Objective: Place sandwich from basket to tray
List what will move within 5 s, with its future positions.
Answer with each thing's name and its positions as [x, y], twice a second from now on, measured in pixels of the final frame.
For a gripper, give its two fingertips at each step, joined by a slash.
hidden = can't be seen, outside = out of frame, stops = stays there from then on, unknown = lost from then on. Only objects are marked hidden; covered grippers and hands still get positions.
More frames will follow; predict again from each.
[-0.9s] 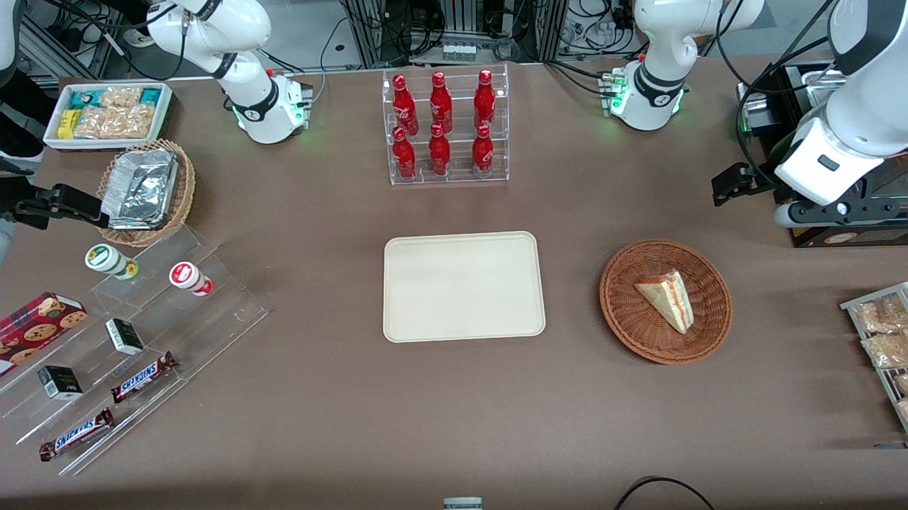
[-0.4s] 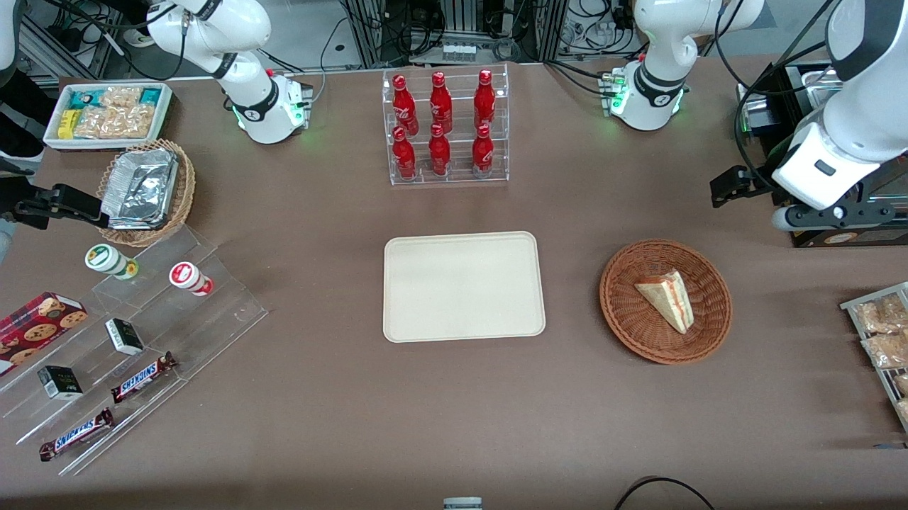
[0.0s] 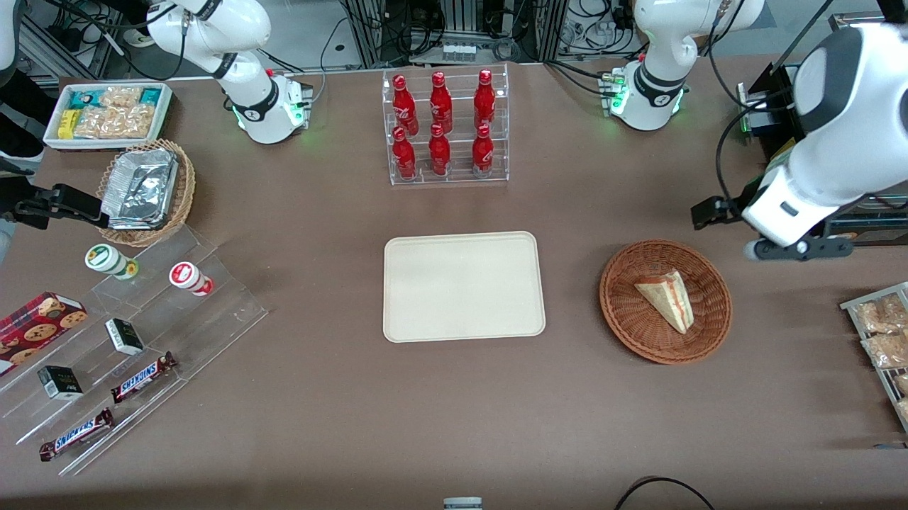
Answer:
triangular sandwich: [668, 300] [668, 300] [668, 300] [668, 300] [668, 300] [668, 300] [668, 301] [658, 293] [610, 287] [542, 286] [484, 286]
gripper: [697, 226]/[748, 224] [672, 255]/[717, 253] [664, 270]/[705, 266] [661, 284]/[694, 266] [659, 292]/[687, 268] [653, 297]/[679, 274] [657, 294]/[670, 282] [665, 273]/[672, 270] [603, 266]/[611, 264] [533, 264]/[540, 263] [477, 267]/[484, 265]

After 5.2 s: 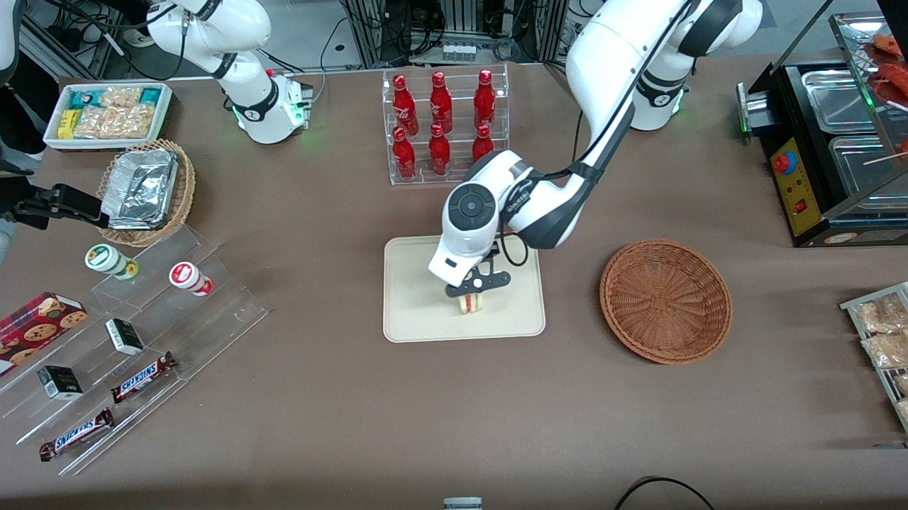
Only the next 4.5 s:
gripper: [464, 266]/[471, 264] [458, 267]/[465, 265] [460, 269]/[466, 267] [454, 273]/[471, 267] [440, 268]/[479, 255] [460, 261]/[503, 249] [542, 272]/[590, 264] [624, 258]/[674, 257] [688, 235]/[741, 237] [732, 206]/[788, 211]

